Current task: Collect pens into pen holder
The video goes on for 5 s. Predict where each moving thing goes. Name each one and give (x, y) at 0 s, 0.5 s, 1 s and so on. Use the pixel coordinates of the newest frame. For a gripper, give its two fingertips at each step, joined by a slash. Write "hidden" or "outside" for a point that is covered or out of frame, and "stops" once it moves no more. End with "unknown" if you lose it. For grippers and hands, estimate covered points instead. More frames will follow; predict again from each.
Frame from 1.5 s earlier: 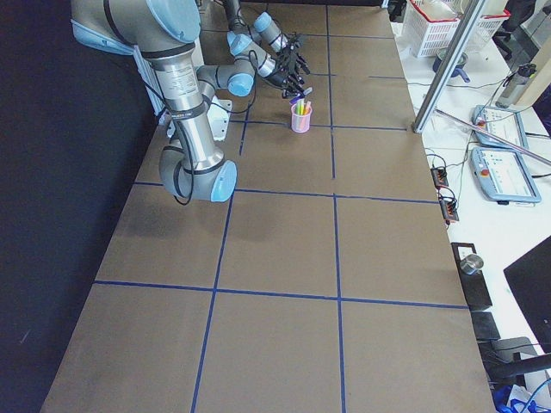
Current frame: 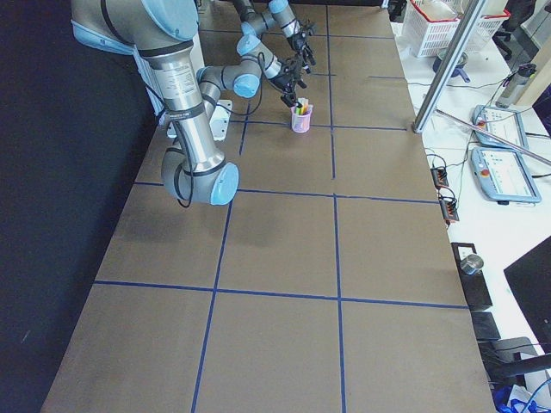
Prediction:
robot's left gripper: (314, 67)/(310, 75) (322, 52)/(316, 59) (323, 32)/(318, 42) (317, 10)/(315, 19) (307, 0)/(306, 8) outside/(304, 7) (303, 1)/(301, 8) (302, 1)/(301, 8) outside/(303, 4) outside outside
robot's right gripper: (305, 90)/(302, 108) (310, 127)/(310, 145) (311, 172)/(314, 192) (313, 217)/(316, 243) (296, 264)/(297, 295) (286, 276)/(287, 308) (285, 276)/(286, 308) (284, 276)/(285, 308) (285, 275)/(286, 306) stops

